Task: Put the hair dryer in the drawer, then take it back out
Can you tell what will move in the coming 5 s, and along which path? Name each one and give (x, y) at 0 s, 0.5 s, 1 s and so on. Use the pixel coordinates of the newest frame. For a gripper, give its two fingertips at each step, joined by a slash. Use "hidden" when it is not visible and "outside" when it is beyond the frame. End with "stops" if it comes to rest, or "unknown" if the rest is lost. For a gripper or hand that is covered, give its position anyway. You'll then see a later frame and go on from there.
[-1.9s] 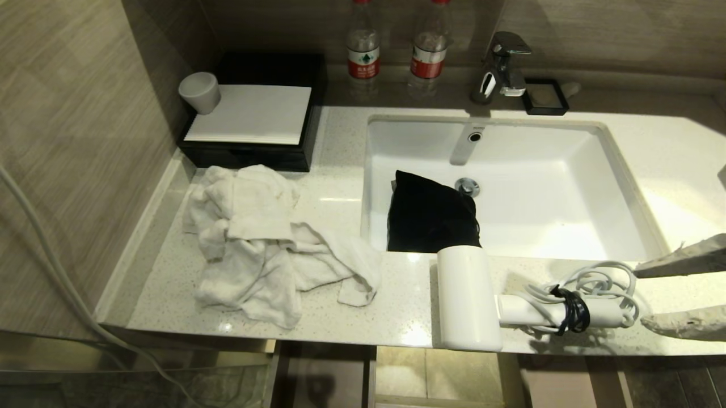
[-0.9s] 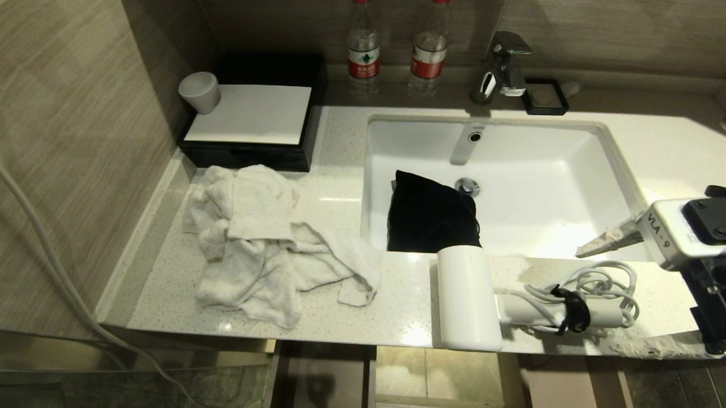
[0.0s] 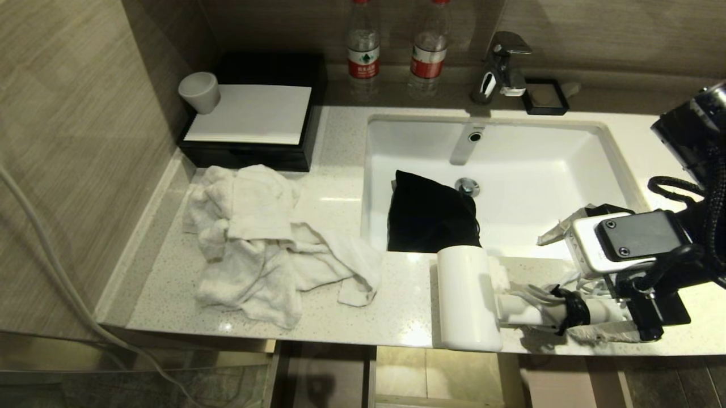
white hair dryer with bundled cord: (524, 303) (524, 303) (524, 303) (524, 303) (524, 303) (524, 302) (523, 301) (523, 300) (522, 298) (535, 298) (577, 281)
robot's right gripper: (569, 330)/(538, 244) (560, 321)/(534, 239) (562, 331)/(534, 251) (549, 340)/(528, 260) (532, 345)/(517, 266) (516, 345)/(504, 268) (502, 345)/(493, 269) (493, 343)/(485, 269) (489, 324)/(485, 292) (502, 322)/(499, 296) (525, 300)/(527, 275)

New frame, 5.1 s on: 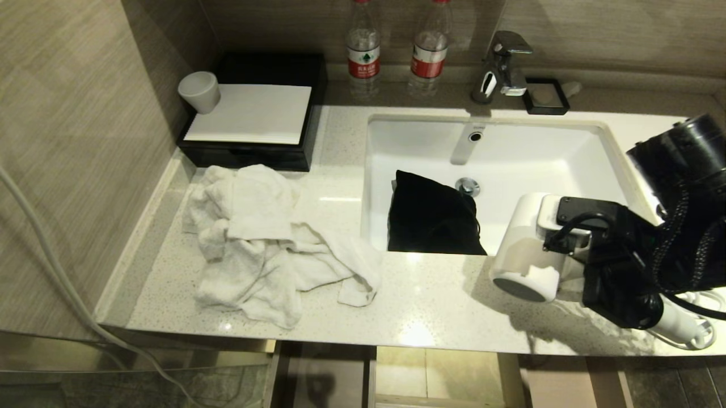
white hair dryer with bundled cord: (590, 275) (649, 264) (696, 255) (714, 266) (717, 282) (716, 279) (716, 289) (718, 304) (723, 308) hidden hidden
light wooden drawer: (449, 388) (449, 383) (445, 371) (441, 353) (437, 331) (434, 305) (432, 299) (434, 295) (438, 293) (441, 289) (448, 284)
robot's right gripper: (546, 288)/(550, 264) (605, 279)/(614, 255) (676, 287)/(692, 264) outside outside outside outside outside outside outside outside

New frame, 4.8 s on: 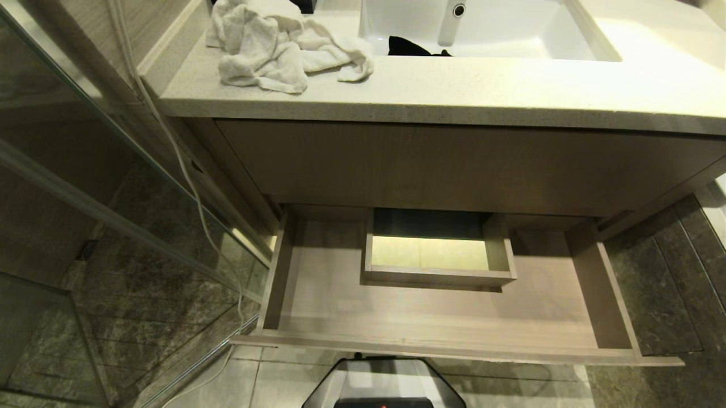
white hair dryer with bundled cord: hidden hidden hidden hidden hidden hidden hidden (716, 308) (691, 293) (648, 275) (609, 258)
light wooden drawer: (445, 287) (451, 281) (456, 277) (457, 281) (459, 285) stops
robot's right gripper: outside outside outside outside outside outside outside outside (669, 292)/(691, 283) (617, 265)/(635, 260) (587, 242)/(602, 239)

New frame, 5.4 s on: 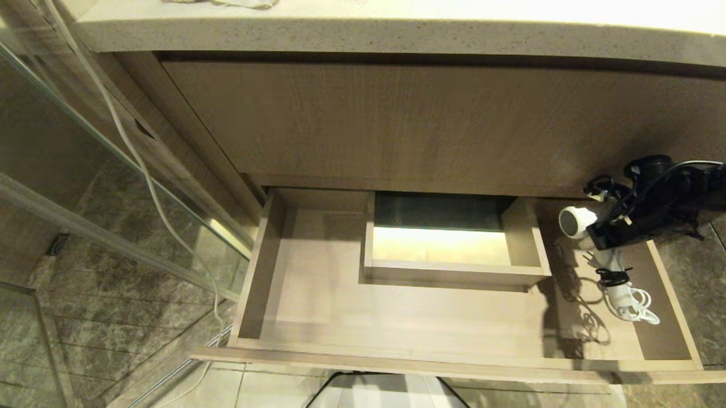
white hair dryer with bundled cord: (604, 260) (605, 274) (602, 283) (589, 280) (588, 278) (588, 278) (588, 278) (588, 278) (588, 278) (588, 278) (584, 271)
robot's right gripper: (584, 247)/(598, 243) (590, 263)/(603, 260) (583, 269)/(595, 266) (575, 270)/(587, 267) (568, 268)/(590, 262) (573, 255)/(605, 247) (624, 248)/(649, 241) (699, 335)/(701, 335) (705, 394)/(707, 393) (678, 403)/(679, 402) (658, 383)/(659, 382)

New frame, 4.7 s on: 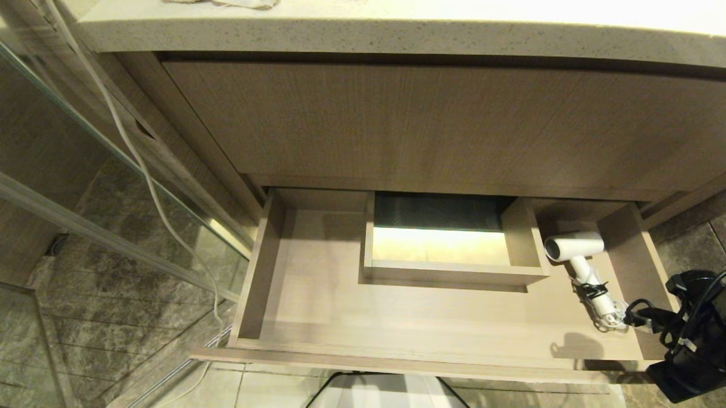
white hair dryer with bundled cord: (588, 278) (580, 263) (572, 230) (575, 207) hidden hidden hidden hidden hidden hidden hidden
light wooden drawer: (459, 288) (458, 273) (455, 238) (451, 203) (450, 193) stops
robot's right gripper: (669, 399)/(670, 399) (651, 368)/(652, 368) (623, 304)/(624, 304) (606, 253)/(607, 253) (632, 267)/(633, 266) (712, 295)/(714, 294) outside outside outside outside outside

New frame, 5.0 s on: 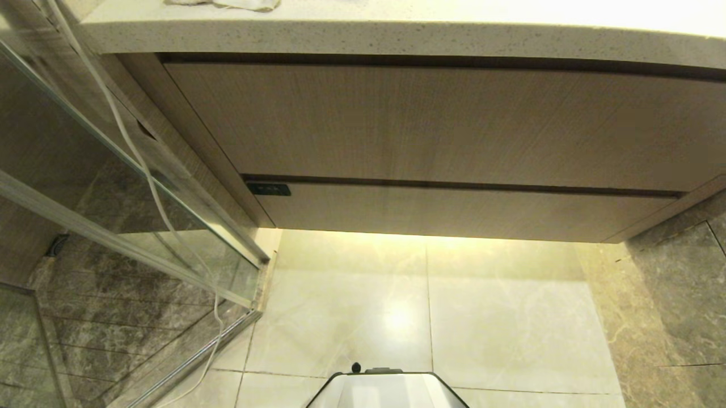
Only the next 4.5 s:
robot's right gripper: outside outside outside outside outside outside outside (547, 251)/(558, 246) (511, 273)/(527, 246) (513, 263)/(527, 221)

